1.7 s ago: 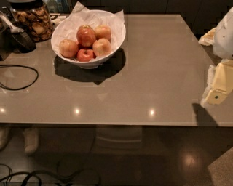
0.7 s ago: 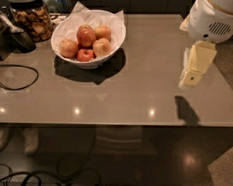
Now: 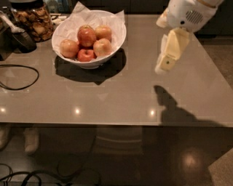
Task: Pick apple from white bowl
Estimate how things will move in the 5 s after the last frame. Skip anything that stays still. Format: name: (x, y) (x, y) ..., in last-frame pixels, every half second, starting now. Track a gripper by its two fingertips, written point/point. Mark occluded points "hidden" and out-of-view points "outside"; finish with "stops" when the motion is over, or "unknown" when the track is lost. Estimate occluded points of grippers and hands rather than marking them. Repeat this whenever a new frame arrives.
robot gripper: (158, 72)/(157, 24) (150, 63)/(149, 19) (138, 59)/(137, 16) (124, 56)/(124, 14) (110, 54)/(111, 13) (105, 49)/(107, 16) (104, 44)/(107, 16) (104, 42)/(107, 18) (106, 44)/(108, 22) (103, 47)/(107, 25) (101, 47)/(104, 25)

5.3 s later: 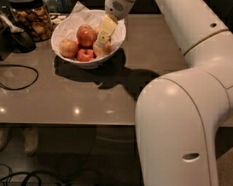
robot gripper: (99, 46)/(103, 24) (97, 48)/(101, 26) (95, 49)/(98, 28) (94, 49)/(98, 28) (95, 48)/(99, 28) (96, 48)/(100, 29) (97, 50)/(100, 31) (97, 51)/(101, 33) (97, 53)/(101, 34) (98, 54)/(101, 36) (99, 56)/(103, 38)

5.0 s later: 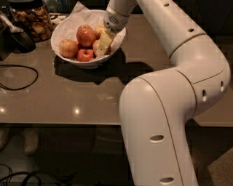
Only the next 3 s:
yellow-red apple: (102, 48) (102, 47) (102, 46) (102, 43) (101, 36) (100, 30) (97, 22)
robot gripper: (99, 56)/(103, 38) (100, 55)/(103, 40) (100, 53)/(103, 40) (100, 49)/(103, 37) (99, 44)/(102, 31) (99, 38)/(101, 25) (97, 31)/(99, 17)

